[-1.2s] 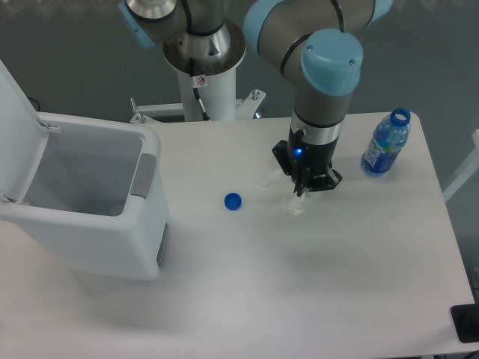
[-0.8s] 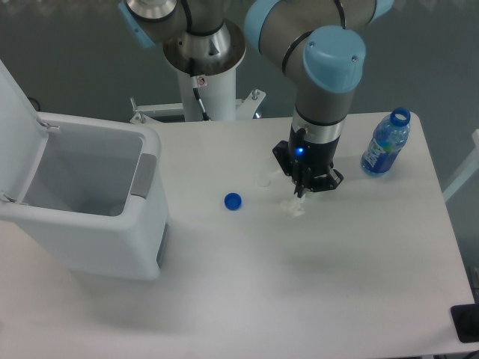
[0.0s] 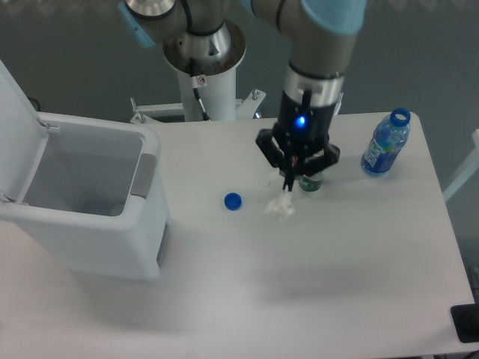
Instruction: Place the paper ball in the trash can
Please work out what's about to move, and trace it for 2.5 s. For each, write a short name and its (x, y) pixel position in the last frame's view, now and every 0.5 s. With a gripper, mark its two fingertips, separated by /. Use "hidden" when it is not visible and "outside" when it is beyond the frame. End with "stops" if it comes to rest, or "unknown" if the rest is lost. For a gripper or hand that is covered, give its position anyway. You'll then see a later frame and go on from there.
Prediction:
white crumpled paper ball: (281, 206) (219, 178) (141, 159) (103, 156) hidden hidden
gripper: (289, 186)/(289, 186) (227, 148)/(227, 148) (145, 137)/(145, 137) (101, 135)/(101, 135) (122, 146)/(71, 126) (159, 150)/(105, 129)

